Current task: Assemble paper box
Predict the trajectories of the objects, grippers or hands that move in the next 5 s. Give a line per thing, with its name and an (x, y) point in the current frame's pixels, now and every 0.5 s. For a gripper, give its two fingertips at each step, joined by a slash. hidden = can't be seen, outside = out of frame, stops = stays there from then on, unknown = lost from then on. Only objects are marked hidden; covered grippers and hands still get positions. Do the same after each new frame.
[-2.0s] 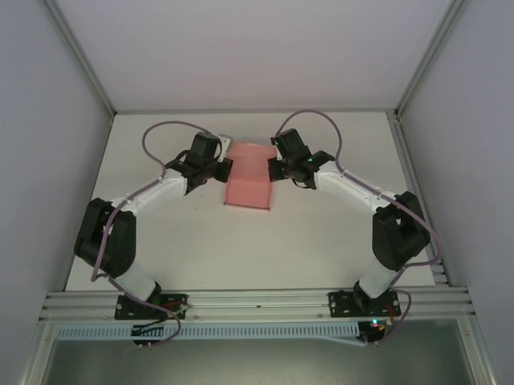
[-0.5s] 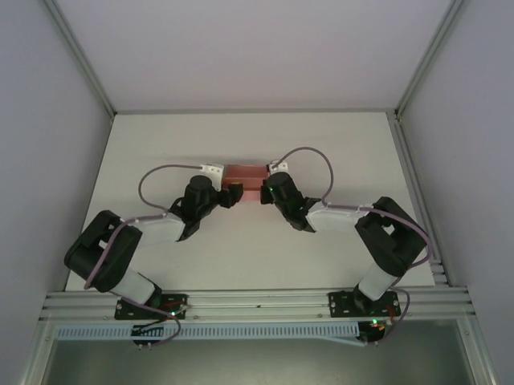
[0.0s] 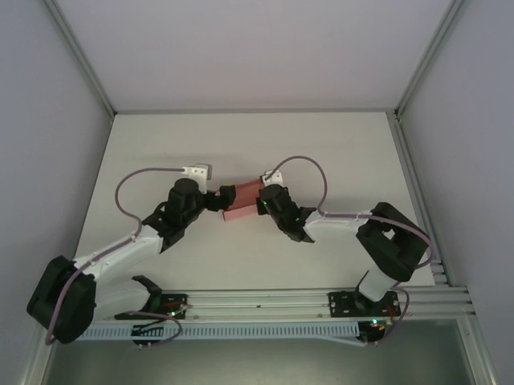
pink paper box: (243, 201) (243, 204) (243, 205) (243, 205) (243, 206) (242, 207) (241, 209) (239, 210) (240, 208) (249, 196) (267, 182)
robot's left gripper: (205, 179)/(232, 182) (196, 181)/(223, 181) (191, 176)/(218, 170) (199, 188)/(224, 183) (213, 196)/(231, 192) (223, 198)/(228, 197) (223, 199)/(224, 198) (220, 200)/(221, 199) (219, 200)/(220, 199) (211, 160)/(229, 165) (251, 177)/(264, 208)
robot's right gripper: (262, 188)/(263, 188) (259, 201)/(271, 197) (250, 183)/(279, 174) (254, 177)/(281, 174) (256, 193)/(281, 193) (261, 191)/(286, 193) (256, 199)/(277, 205) (252, 201)/(269, 208) (246, 198)/(254, 203) (258, 189)/(264, 193) (279, 171)/(283, 181)

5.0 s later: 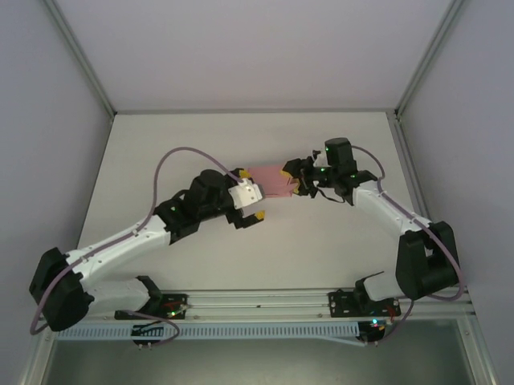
pink paper box: (267, 182) (272, 191) (269, 190) (256, 201) (255, 207) (255, 209) (254, 209) (253, 207) (252, 206) (252, 207) (248, 209)
robot's left gripper: (251, 177)/(264, 208) (252, 183)/(258, 203) (252, 186)/(255, 198) (239, 197)/(241, 209) (243, 202)/(245, 214) (243, 203)/(244, 215) (243, 203)/(244, 214) (243, 200)/(245, 212) (243, 198)/(245, 209) (243, 196)/(246, 208) (228, 172)/(246, 194)
robot's right gripper: (279, 171)/(283, 181) (280, 181)/(284, 192) (288, 168)/(298, 190) (298, 173)/(316, 167) (279, 190)/(291, 181) (276, 191)/(279, 187) (276, 195)/(279, 191) (275, 191)/(275, 191) (273, 190)/(273, 190) (271, 190)/(271, 190) (269, 191)/(269, 191)

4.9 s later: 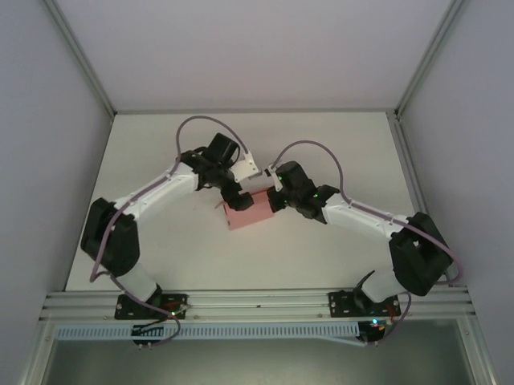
robot's left gripper: (238, 175)/(251, 199) (210, 193)/(226, 200) (222, 200)/(223, 201) (223, 197)/(223, 197) (221, 193)/(222, 193) (222, 192)/(222, 192) (222, 197)/(222, 197) (224, 202)/(224, 202) (222, 204)/(237, 206) (211, 193)/(241, 196) (192, 180)/(221, 176)
robot's right gripper: (269, 191)/(269, 191) (268, 191)/(268, 191) (268, 191)/(268, 191) (267, 191)/(267, 191) (265, 192)/(266, 192) (265, 193)/(265, 193) (265, 193)/(265, 193) (266, 195)/(266, 195) (256, 206)/(271, 197) (254, 202)/(278, 188) (266, 181)/(291, 173)

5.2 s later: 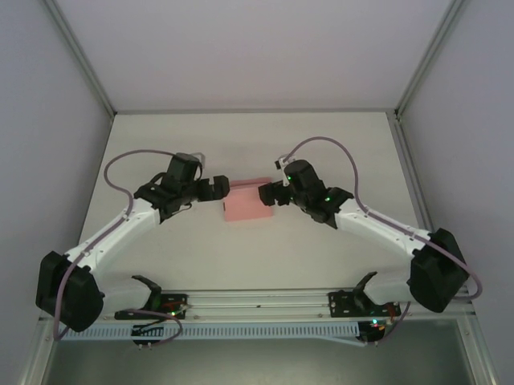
pink paper box: (247, 200) (247, 202) (252, 204) (252, 205) (251, 205) (250, 205) (247, 202) (249, 199) (250, 197) (253, 194) (256, 192)
robot's left gripper: (197, 185)/(224, 182) (213, 196)/(233, 193) (226, 195)/(237, 192) (234, 195)/(237, 195) (232, 196)/(234, 196) (232, 196)/(233, 196) (227, 196)/(232, 194) (218, 160)/(235, 175) (249, 173)/(247, 201) (250, 183)/(249, 205) (245, 185)/(246, 196)
robot's right gripper: (262, 186)/(286, 178) (258, 184)/(271, 181) (264, 179)/(282, 179) (263, 194)/(279, 200) (261, 197)/(277, 205) (256, 203)/(273, 212) (257, 198)/(264, 201) (260, 195)/(266, 186) (261, 202)/(265, 188) (263, 197)/(267, 184) (265, 197)/(276, 174)

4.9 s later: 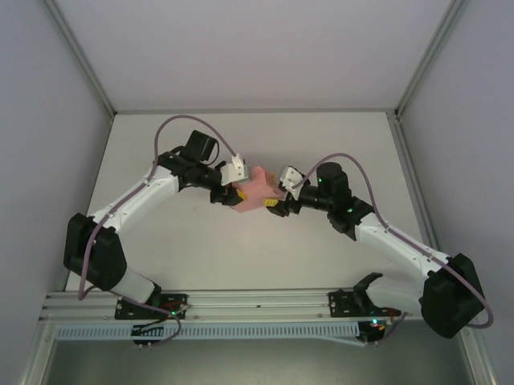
pink paper box: (255, 189) (258, 205) (256, 209) (254, 214) (254, 215) (254, 214) (255, 213) (255, 213) (253, 214) (249, 216) (247, 218)
robot's left gripper: (245, 185)/(246, 196) (253, 200)/(254, 210) (251, 206)/(253, 217) (251, 207)/(253, 219) (254, 206)/(255, 219) (255, 204)/(257, 216) (254, 203)/(256, 215) (253, 203)/(255, 215) (253, 202)/(255, 214) (252, 192)/(260, 215) (221, 182)/(243, 194)
robot's right gripper: (264, 198)/(273, 175) (284, 173)/(311, 164) (282, 197)/(297, 189) (276, 196)/(284, 191) (276, 199)/(281, 195) (278, 196)/(278, 196) (277, 197)/(277, 197) (275, 197)/(275, 197) (275, 197)/(275, 197) (269, 199)/(269, 199) (269, 200)/(269, 200)

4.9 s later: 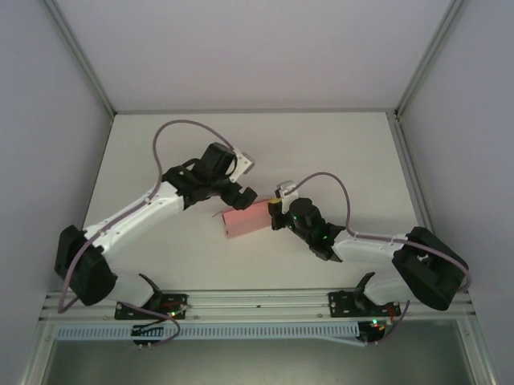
robot's left gripper: (229, 173)/(252, 192) (214, 208)/(224, 213) (219, 210)/(223, 212) (222, 207)/(222, 207) (222, 207)/(222, 207) (222, 208)/(222, 208) (223, 210)/(223, 210) (227, 214)/(227, 214) (227, 214)/(227, 214) (227, 214)/(227, 214) (218, 218)/(239, 224)
robot's right gripper: (269, 200)/(269, 200) (268, 200)/(268, 200) (268, 200)/(268, 200) (267, 200)/(267, 200) (266, 202)/(266, 202) (266, 203)/(266, 203) (266, 203)/(267, 203) (259, 215)/(273, 208) (264, 205)/(290, 199) (267, 200)/(293, 199) (267, 206)/(289, 208)

